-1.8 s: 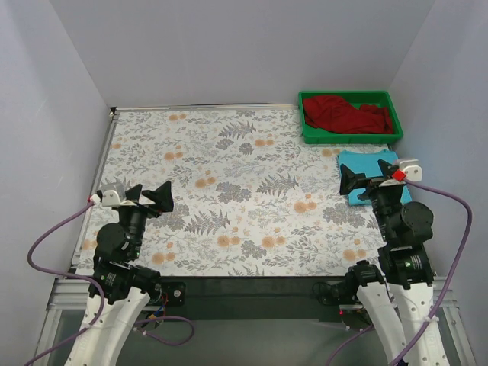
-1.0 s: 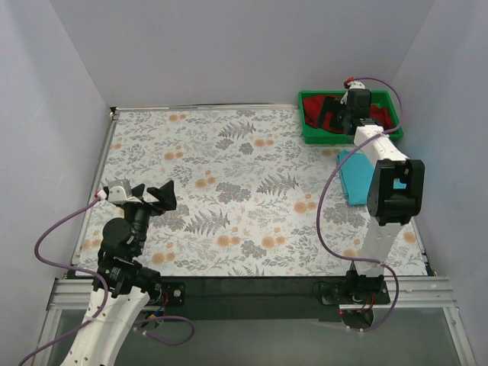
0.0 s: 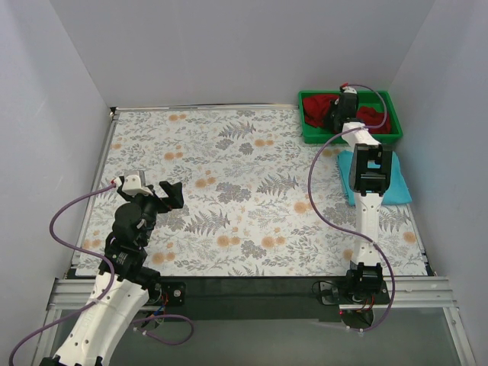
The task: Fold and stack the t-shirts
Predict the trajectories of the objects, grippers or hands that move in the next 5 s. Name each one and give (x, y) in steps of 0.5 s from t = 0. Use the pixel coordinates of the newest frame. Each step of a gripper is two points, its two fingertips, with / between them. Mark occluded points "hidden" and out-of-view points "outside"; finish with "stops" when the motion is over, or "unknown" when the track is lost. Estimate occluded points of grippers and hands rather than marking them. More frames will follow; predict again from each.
red t-shirt: (343, 115) (329, 109) (246, 124) (253, 188) (259, 203) (259, 203) (258, 204) (253, 208) (249, 210) (236, 198) (233, 195)
robot's left gripper: (153, 185)/(181, 182) (152, 185)/(180, 182) (148, 184)/(176, 181) (169, 184)/(193, 182) (205, 211)/(226, 208) (225, 219)/(246, 219) (234, 215)/(236, 215) (176, 170)/(178, 169) (165, 175)/(167, 174) (150, 138)/(154, 136) (159, 178)/(180, 168)
robot's right gripper: (323, 119)/(325, 120) (321, 93)/(322, 93) (258, 59)/(259, 58) (273, 149)/(283, 149) (278, 196)/(294, 191) (268, 229)/(282, 224) (272, 229)/(274, 228) (316, 207)/(318, 207) (298, 211)/(310, 208) (296, 226)/(307, 223) (293, 225)/(304, 222)

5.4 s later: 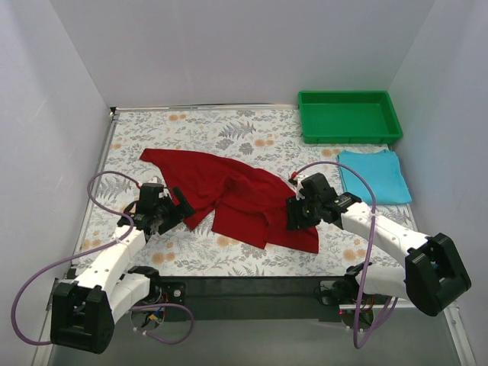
red t-shirt: (232, 195) (232, 195) (234, 194) (241, 191) (230, 172) (226, 152) (239, 151) (240, 166) (233, 184) (229, 191) (228, 191)
robot's left gripper: (177, 223)/(195, 211) (189, 226)/(204, 217) (191, 218)/(193, 217) (167, 164)/(170, 163) (131, 127)/(134, 126) (111, 76)/(115, 75) (81, 86)/(85, 86) (123, 89)/(126, 88) (155, 141)/(157, 140) (149, 140)/(152, 138) (141, 157)/(161, 143)
robot's right gripper: (286, 227)/(297, 224) (279, 240)/(293, 234) (291, 235)/(293, 234) (310, 181)/(312, 181) (344, 140)/(346, 140) (356, 103)/(359, 102) (425, 96)/(429, 95) (357, 77)/(360, 75) (287, 111)/(289, 110) (272, 114)/(274, 113) (270, 132)/(286, 124)

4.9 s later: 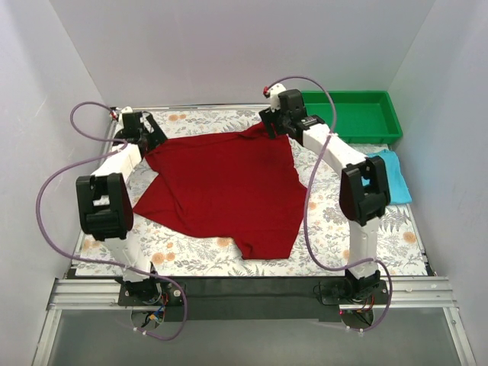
robot's left gripper: (141, 153)/(161, 139) (136, 195)/(156, 182) (140, 201)/(155, 192) (142, 199)/(144, 197) (130, 215)/(135, 212) (138, 203)/(158, 189) (165, 208)/(187, 199) (173, 204)/(194, 197) stops
robot's right gripper: (270, 130)/(286, 121) (272, 186)/(286, 180) (280, 202)/(294, 197) (285, 202)/(299, 197) (289, 202)/(305, 197) (295, 223)/(310, 220) (291, 242)/(302, 241) (272, 254)/(282, 246) (271, 256)/(276, 248) (272, 227)/(274, 225) (274, 202)/(281, 195)

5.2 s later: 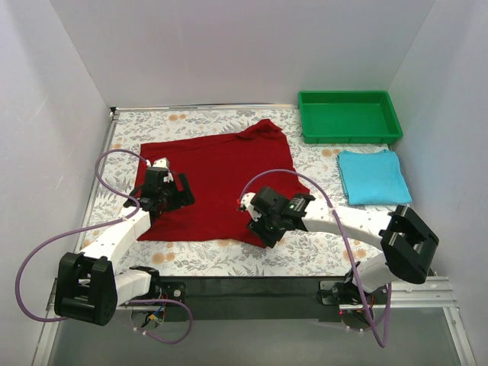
robot's left gripper: (173, 204)/(194, 198) (173, 204)/(193, 198) (173, 204)/(193, 198) (173, 204)/(193, 198) (202, 207)/(223, 208) (256, 258)/(262, 267) (264, 262)/(265, 264) (262, 235)/(263, 237) (260, 233)/(261, 234) (257, 225)/(259, 226) (256, 224)/(259, 226)
robot's right gripper: (264, 243)/(271, 234) (260, 251)/(262, 247) (244, 269)/(244, 267) (232, 269)/(235, 261) (279, 243)/(290, 235) (295, 227)/(315, 226) (294, 229)/(313, 230) (292, 228)/(309, 227) (286, 228)/(296, 225) (278, 230)/(287, 226) (272, 226)/(280, 223)

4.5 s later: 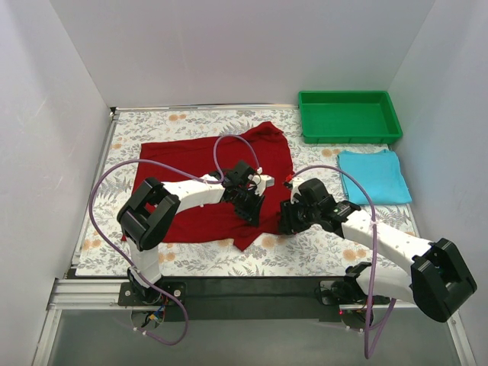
red t-shirt: (217, 191) (217, 191) (217, 191) (218, 192) (222, 197) (222, 197) (222, 197) (222, 197) (219, 201) (219, 201) (221, 204)
robot's left gripper: (257, 225)/(259, 226) (256, 224)/(259, 226) (255, 223)/(259, 225) (236, 203)/(253, 210) (198, 194)/(218, 197) (182, 192)/(203, 191) (149, 204)/(166, 193) (139, 226)/(149, 210) (133, 235)/(140, 217) (145, 206)/(158, 189) (153, 221)/(164, 206)
robot's right gripper: (277, 229)/(286, 226) (272, 226)/(279, 223) (272, 227)/(273, 226) (278, 246)/(279, 245) (286, 273)/(290, 271) (273, 247)/(282, 240) (279, 222)/(291, 217) (290, 220)/(303, 218) (299, 225)/(311, 225) (288, 197)/(297, 197) (295, 213)/(304, 213)

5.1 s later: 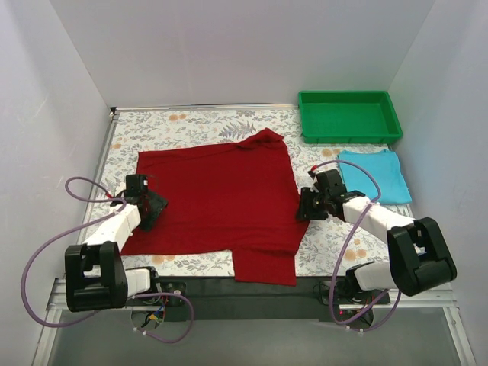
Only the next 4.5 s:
robot's left gripper: (154, 224)/(164, 208) (146, 196)/(158, 179) (144, 175)/(154, 161) (144, 166)/(151, 156) (142, 170)/(149, 159) (144, 174)/(150, 165) (146, 170)/(148, 165) (145, 163)/(146, 161) (139, 148)/(140, 146) (140, 147)/(141, 146)
robot's right gripper: (297, 217)/(306, 217) (293, 181)/(302, 180) (285, 155)/(294, 153) (282, 155)/(291, 152) (281, 155)/(290, 152) (282, 158)/(290, 155) (282, 159)/(290, 156) (282, 158)/(290, 155) (278, 143)/(285, 139) (276, 143)/(277, 143)

